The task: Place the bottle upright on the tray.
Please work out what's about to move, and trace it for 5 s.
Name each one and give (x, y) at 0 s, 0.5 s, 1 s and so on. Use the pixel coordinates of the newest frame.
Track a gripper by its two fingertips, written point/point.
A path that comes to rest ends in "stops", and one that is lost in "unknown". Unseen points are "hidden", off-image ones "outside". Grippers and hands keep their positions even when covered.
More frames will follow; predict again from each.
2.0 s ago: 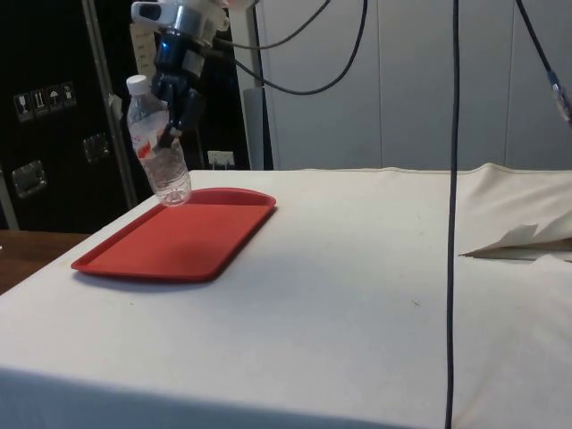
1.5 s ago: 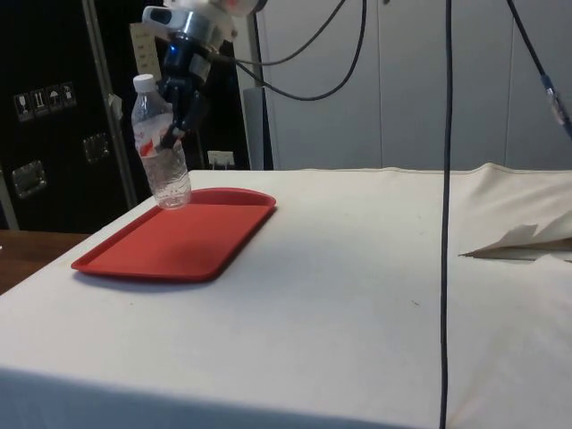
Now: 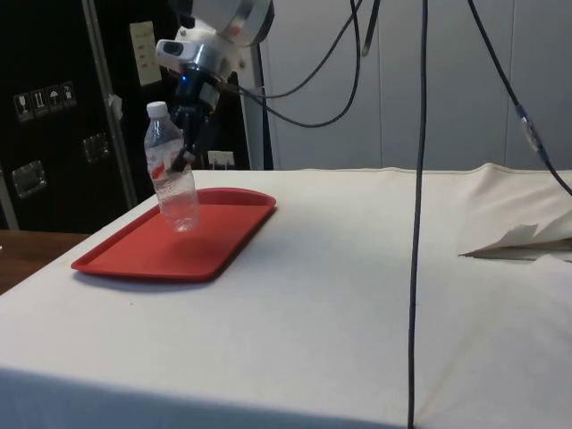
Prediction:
clear plastic bottle with white cap: (172, 170) (173, 176) (175, 177) (176, 177) (177, 178) (178, 179) (178, 179) (179, 181) stops
black two-finger gripper: (175, 169)/(160, 160) (178, 175)/(162, 166) (180, 176)/(165, 167) (181, 176)/(166, 167) (182, 177)/(166, 168) (183, 177)/(167, 169) (183, 178)/(167, 169) (184, 179)/(168, 171) (188, 181)/(166, 170) (194, 181)/(162, 167) (200, 179)/(160, 163)

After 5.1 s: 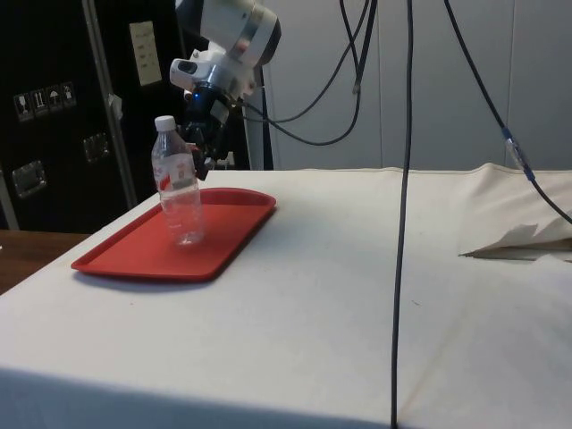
black two-finger gripper: (201, 179)/(159, 162) (198, 171)/(158, 155) (198, 161)/(157, 146) (197, 152)/(155, 138) (197, 142)/(154, 130) (201, 135)/(157, 124) (204, 127)/(160, 118) (214, 120)/(168, 115) (227, 113)/(181, 115) (241, 108)/(192, 115) (252, 105)/(203, 116)

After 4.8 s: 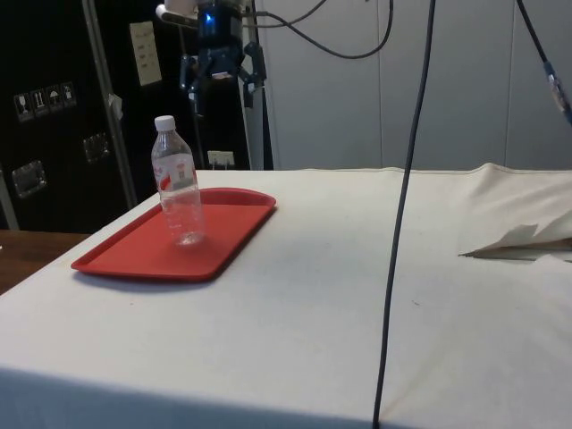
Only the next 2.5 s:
black two-finger gripper: (248, 106)/(199, 116) (257, 102)/(208, 115) (270, 92)/(218, 106) (279, 86)/(226, 101) (278, 81)/(224, 96) (276, 82)/(222, 95)

